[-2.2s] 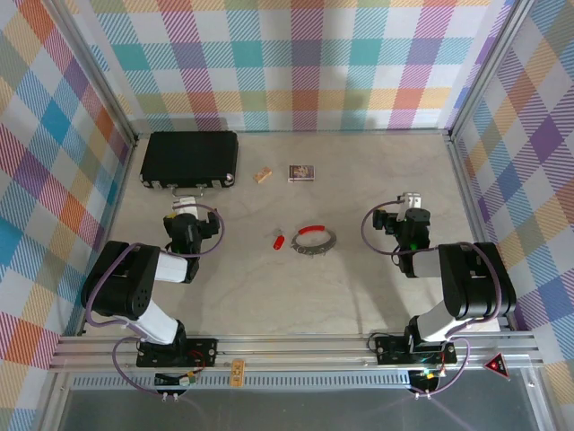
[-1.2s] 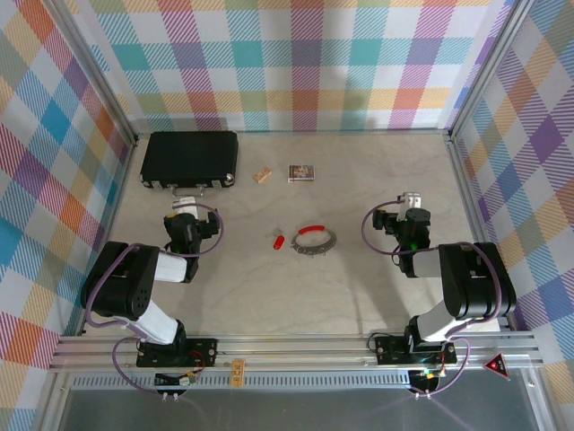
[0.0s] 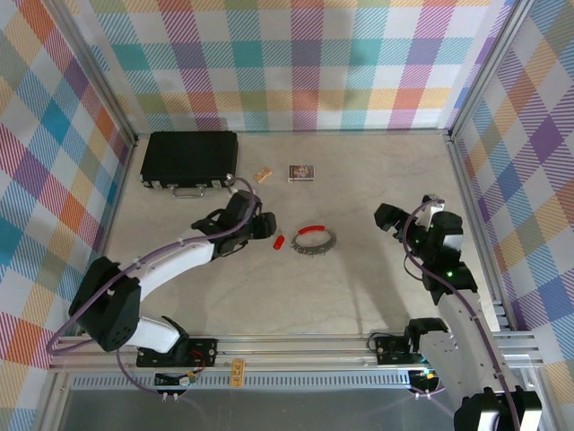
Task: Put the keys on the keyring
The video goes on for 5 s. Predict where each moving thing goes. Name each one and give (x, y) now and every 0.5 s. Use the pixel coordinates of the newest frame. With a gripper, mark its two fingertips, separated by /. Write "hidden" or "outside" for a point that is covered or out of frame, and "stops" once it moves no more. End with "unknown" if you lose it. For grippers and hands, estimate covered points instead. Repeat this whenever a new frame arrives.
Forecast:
large metal keyring with red handle: (314, 240) (314, 240) (315, 240) (315, 240) (315, 240) (316, 240) (315, 240) (313, 231) (310, 217) (307, 202) (309, 204)
robot's left gripper: (252, 222)/(270, 221) (281, 243)/(292, 246) (285, 241)/(294, 244) (286, 239)/(294, 241) (286, 243)/(295, 245) (289, 240)/(298, 243) (289, 243)/(294, 245) (290, 238)/(290, 238) (284, 216)/(284, 217) (294, 192)/(294, 192) (300, 192)/(300, 192)
robot's right gripper: (381, 207)/(404, 217) (366, 214)/(389, 223) (365, 213)/(389, 222) (365, 214)/(388, 222) (364, 214)/(387, 223) (364, 214)/(387, 223) (364, 214)/(388, 223) (363, 213)/(386, 221) (351, 211)/(371, 215) (333, 197)/(353, 194) (331, 197)/(348, 192)

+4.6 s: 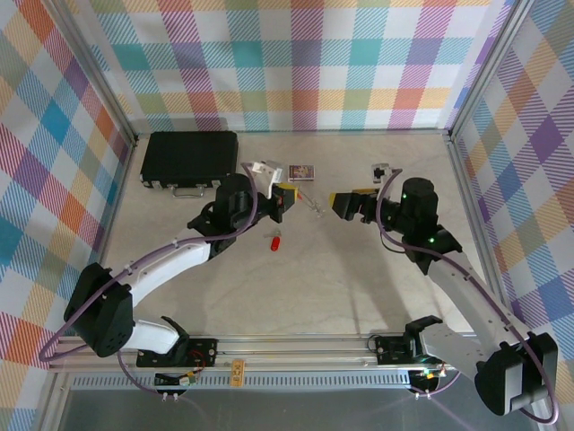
large metal keyring with red handle: (307, 199) (310, 205) (313, 211) (310, 214) (302, 215) (295, 217) (287, 217) (279, 217) (280, 217) (283, 217) (290, 219)
robot's left gripper: (295, 189)/(295, 189) (300, 193)/(301, 193) (301, 197)/(301, 197) (302, 201)/(302, 201) (300, 200)/(300, 200) (292, 208)/(293, 208) (281, 205)/(282, 205) (281, 204)/(281, 205) (286, 209)/(286, 209) (295, 201)/(295, 201) (291, 203)/(291, 203)
robot's right gripper: (332, 195)/(352, 192) (331, 197)/(346, 193) (329, 196)/(340, 190) (325, 202)/(332, 196) (321, 206)/(328, 200) (320, 206)/(330, 198) (319, 206)/(332, 196) (319, 204)/(334, 194) (321, 203)/(337, 193) (324, 205)/(341, 194) (316, 212)/(325, 203)

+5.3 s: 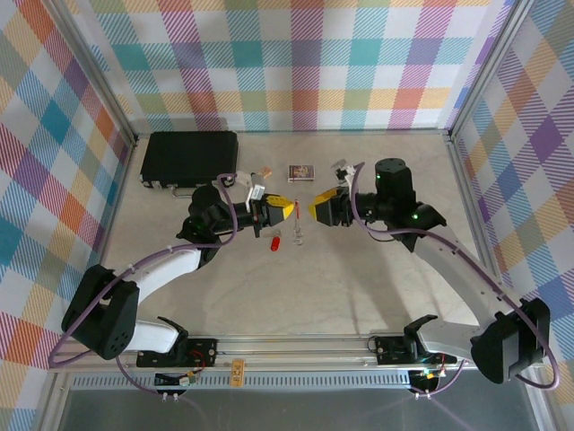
robot's left gripper: (292, 204)/(292, 204) (293, 207)/(293, 208) (293, 209)/(293, 209) (294, 211)/(294, 211) (293, 208)/(293, 211) (280, 192)/(282, 198) (289, 200)/(289, 206) (294, 205)/(294, 210) (295, 210)/(295, 211) (293, 202)/(293, 202) (292, 203)/(292, 204)
robot's right gripper: (310, 208)/(315, 202) (302, 211)/(305, 207) (299, 214)/(301, 211) (297, 213)/(298, 210) (297, 211)/(297, 211) (300, 209)/(300, 208) (300, 211)/(300, 211) (299, 212)/(299, 212) (298, 212)/(298, 212) (298, 211)/(300, 206) (301, 205)/(303, 200)

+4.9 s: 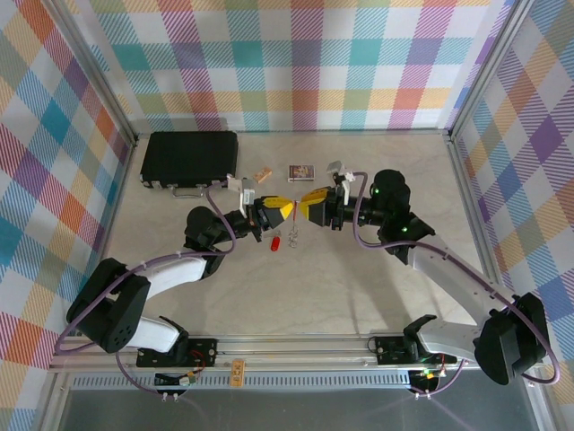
large metal keyring with red handle: (294, 223) (295, 222) (296, 220) (297, 217) (300, 225) (300, 226) (305, 229) (305, 223) (304, 216) (306, 217) (310, 222)
robot's left gripper: (292, 204)/(292, 204) (291, 203)/(292, 203) (291, 201)/(291, 201) (292, 200)/(292, 200) (295, 200)/(295, 201) (295, 200)/(295, 200) (275, 187)/(281, 200) (255, 185)/(270, 201) (256, 187)/(272, 203) (257, 189)/(273, 204) (251, 190)/(273, 202)

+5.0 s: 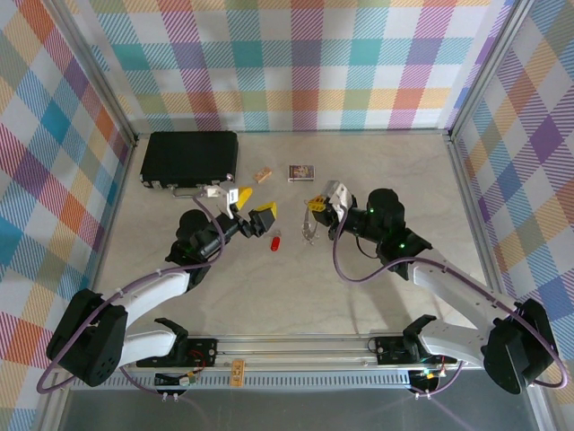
large metal keyring with red handle: (310, 222) (300, 219) (291, 218) (288, 220) (293, 222) (293, 219) (292, 216) (290, 214) (289, 221) (305, 221) (300, 225)
robot's left gripper: (251, 190)/(273, 202) (249, 197)/(271, 206) (251, 199)/(272, 209) (250, 199)/(271, 209) (248, 198)/(270, 210) (246, 199)/(268, 210) (245, 198)/(268, 209) (245, 199)/(267, 210) (245, 197)/(264, 207) (264, 188)/(274, 195) (285, 190)/(290, 195)
robot's right gripper: (309, 205)/(309, 204) (310, 214)/(310, 213) (297, 211)/(297, 210) (295, 208)/(295, 208) (295, 209)/(295, 209) (299, 203)/(299, 202) (295, 199)/(295, 199) (294, 200)/(294, 200) (295, 206)/(295, 205) (303, 206)/(304, 206) (305, 207)/(305, 207)

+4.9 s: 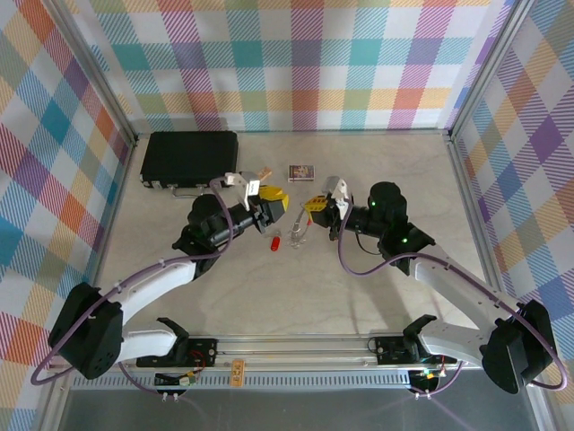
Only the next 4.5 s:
large metal keyring with red handle: (300, 225) (298, 223) (302, 222) (304, 221) (303, 217) (304, 214) (309, 216) (327, 229) (325, 236) (326, 237)
robot's left gripper: (281, 190)/(287, 196) (293, 195)/(299, 201) (294, 196)/(300, 202) (292, 194)/(299, 200) (298, 198)/(304, 205) (298, 193)/(302, 199) (298, 194)/(302, 200) (281, 190)/(286, 195) (270, 196)/(277, 202) (266, 200)/(273, 205)
robot's right gripper: (305, 207)/(306, 207) (306, 206)/(306, 205) (306, 203)/(307, 203) (307, 202)/(307, 202) (309, 200)/(309, 200) (312, 197)/(312, 197) (313, 198)/(313, 198) (321, 222)/(322, 222) (303, 228)/(303, 228) (304, 236)/(306, 235)

